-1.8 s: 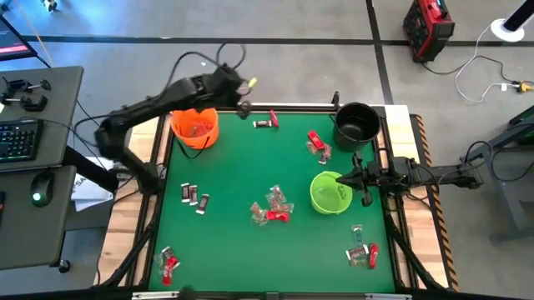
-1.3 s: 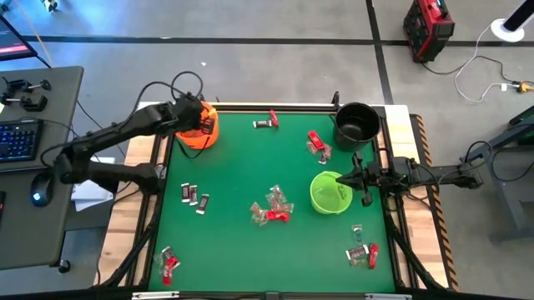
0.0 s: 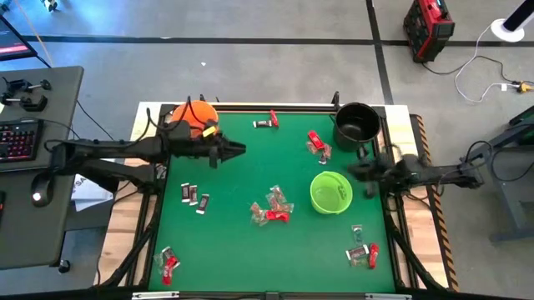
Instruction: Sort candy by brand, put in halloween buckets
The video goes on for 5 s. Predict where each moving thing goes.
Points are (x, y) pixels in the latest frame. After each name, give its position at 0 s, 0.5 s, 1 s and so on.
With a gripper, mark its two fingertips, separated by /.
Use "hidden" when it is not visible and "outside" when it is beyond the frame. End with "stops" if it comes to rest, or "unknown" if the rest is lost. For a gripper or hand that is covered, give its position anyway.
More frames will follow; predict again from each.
clear-wrapped candy: (357, 233) (357, 233) (357, 233) (357, 233) hidden hidden hidden (320, 191) (262, 161) (220, 139) (201, 129)
robot's left gripper: (245, 147)/(245, 150) (240, 126)/(240, 129) (237, 122)/(238, 125) (237, 125)/(237, 128) (234, 118)/(234, 121) (234, 118)/(234, 120) (234, 117)/(234, 119) (231, 110)/(229, 113) (189, 89)/(182, 96) (194, 91)/(188, 97) (195, 91)/(188, 97)
robot's right gripper: (345, 165)/(345, 165) (346, 140)/(346, 140) (353, 190)/(357, 185) (358, 239)/(365, 235) (356, 239)/(365, 234) (353, 237)/(362, 233) (371, 233)/(372, 232) (320, 192)/(320, 192) (254, 152)/(254, 152) (213, 128)/(213, 128) (200, 117)/(200, 116)

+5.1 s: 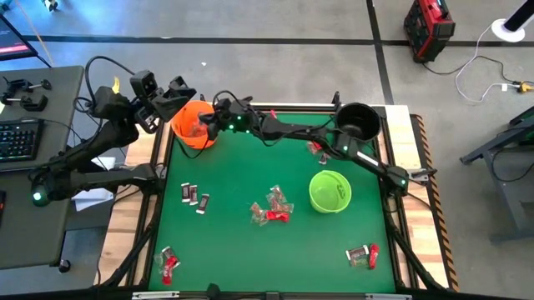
clear-wrapped candy: (313, 147) (313, 147) (313, 147) (313, 147) (313, 147) (313, 147) (307, 146) (250, 130) (211, 124) (201, 128) (200, 128)
robot's right gripper: (199, 118)/(201, 116) (199, 121)/(204, 115) (242, 117)/(247, 107) (299, 147)/(307, 139) (302, 146)/(309, 137) (304, 149)/(309, 141) (304, 144)/(304, 144) (242, 120)/(242, 120) (210, 111)/(210, 111) (204, 117)/(207, 114) (221, 112)/(227, 104)

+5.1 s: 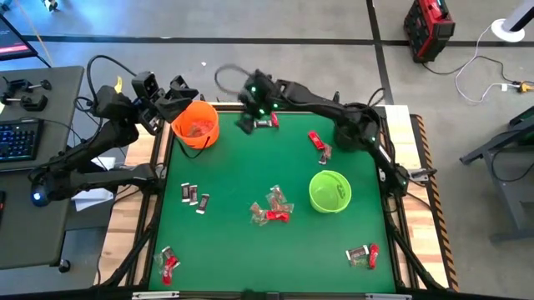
clear-wrapped candy: (278, 193) (278, 193) (278, 193) (279, 193) hidden hidden (207, 130) (203, 129) (203, 129) hidden hidden
robot's left gripper: (197, 92)/(191, 99) (200, 94)/(195, 100) (204, 96)/(200, 102) (204, 96)/(199, 102) (204, 92)/(200, 97) (207, 93)/(203, 98) (203, 89)/(198, 95) (203, 89)/(198, 95) (203, 90)/(198, 96) (221, 98)/(218, 103) (247, 105)/(246, 109)
robot's right gripper: (236, 126)/(241, 117) (277, 184)/(282, 174) (271, 191)/(281, 183) (271, 191)/(280, 184) (266, 173)/(267, 173) (224, 127)/(224, 127) (205, 115)/(205, 115) (201, 117)/(206, 114) (228, 112)/(234, 104) (287, 143)/(293, 133) (320, 161)/(333, 159)

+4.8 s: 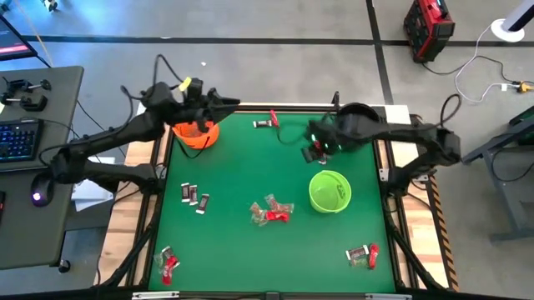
robot's left gripper: (240, 102)/(238, 106) (250, 106)/(250, 110) (249, 106)/(249, 109) (249, 106)/(249, 110) (249, 106)/(249, 110) (242, 97)/(241, 102) (235, 97)/(234, 103) (238, 130)/(239, 135) (242, 145)/(242, 150) stops
robot's right gripper: (311, 155)/(324, 150) (323, 156)/(336, 156) (324, 155)/(332, 155) (322, 157)/(328, 157) (324, 157)/(325, 157) (312, 131)/(312, 131) (318, 142)/(318, 142) (320, 156)/(323, 156) (318, 164)/(328, 163) (324, 152)/(331, 157) (328, 154)/(333, 158)

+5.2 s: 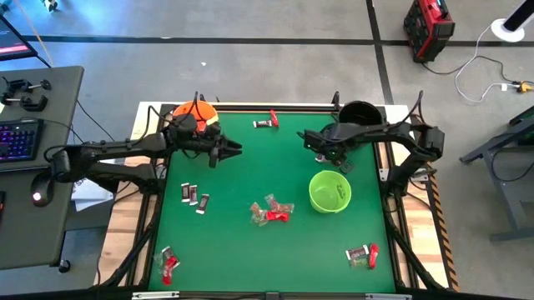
robot's left gripper: (242, 148)/(242, 152) (241, 148)/(242, 153) (241, 149)/(241, 154) (237, 139)/(234, 144) (206, 100)/(200, 107) (214, 99)/(209, 105) (215, 98)/(211, 103) (217, 100)/(213, 105) (217, 100)/(212, 104) (219, 100)/(216, 105) (233, 104)/(232, 109)
robot's right gripper: (326, 156)/(331, 161) (325, 156)/(329, 161) (324, 159)/(325, 160) (312, 144)/(312, 144) (257, 110)/(257, 110) (221, 122)/(221, 122) (203, 116)/(203, 116) (201, 119)/(207, 117) (226, 101)/(234, 96) (285, 133)/(291, 122) (340, 207)/(346, 199)

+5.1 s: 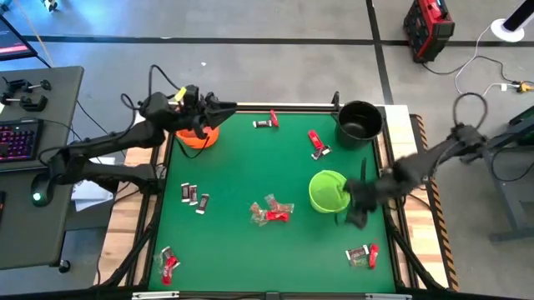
clear-wrapped candy: (359, 261) hidden hidden hidden hidden (264, 165) (217, 136) (197, 125) (196, 128) hidden hidden
robot's left gripper: (237, 105)/(235, 110) (243, 108)/(242, 112) (243, 108)/(242, 112) (243, 109)/(242, 112) (240, 102)/(239, 106) (227, 106)/(220, 110) (214, 95)/(206, 99) (214, 95)/(206, 99) (215, 97)/(207, 102) (219, 101)/(212, 106) (238, 138)/(233, 142)
robot's right gripper: (346, 225)/(352, 215) (364, 281)/(364, 265) (355, 274)/(357, 259) (357, 271)/(357, 270) (333, 222)/(333, 222) (256, 166)/(256, 166) (210, 136)/(210, 136) (199, 114)/(200, 113) (199, 120)/(205, 111) (232, 122)/(236, 111) (276, 147)/(277, 134)

